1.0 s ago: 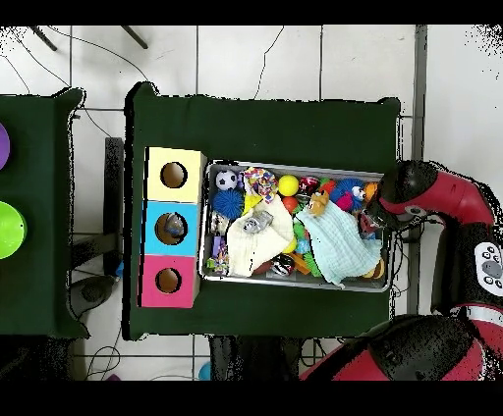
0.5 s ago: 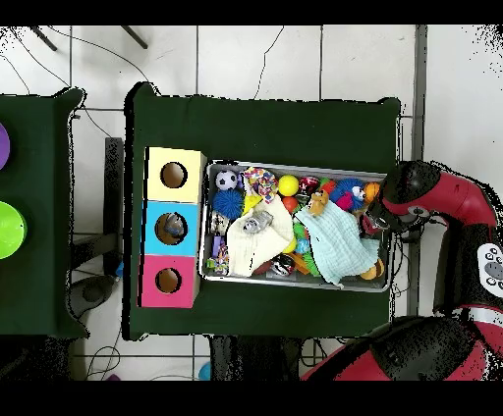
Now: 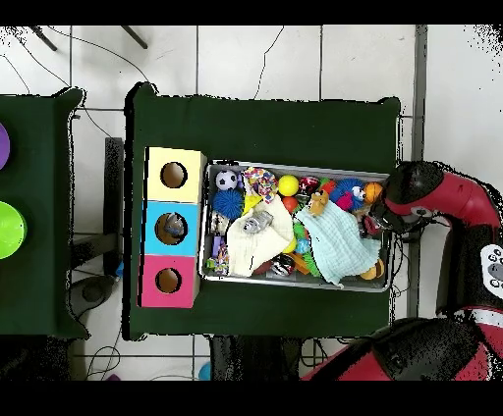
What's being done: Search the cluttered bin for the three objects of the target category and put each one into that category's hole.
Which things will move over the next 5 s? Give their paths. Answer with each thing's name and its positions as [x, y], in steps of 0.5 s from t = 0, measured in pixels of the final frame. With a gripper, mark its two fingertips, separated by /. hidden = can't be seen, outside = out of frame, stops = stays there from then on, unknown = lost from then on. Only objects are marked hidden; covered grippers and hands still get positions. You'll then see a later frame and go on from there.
gripper: [369, 233]/[370, 233] [387, 229]/[387, 229] [398, 217]/[398, 217] [404, 202]/[404, 202] [390, 196]/[390, 196] [375, 198]/[375, 198] [366, 202]/[366, 202] [354, 211]/[366, 204] [357, 212]/[369, 205] [362, 223]/[374, 215] [368, 233]/[380, 225]

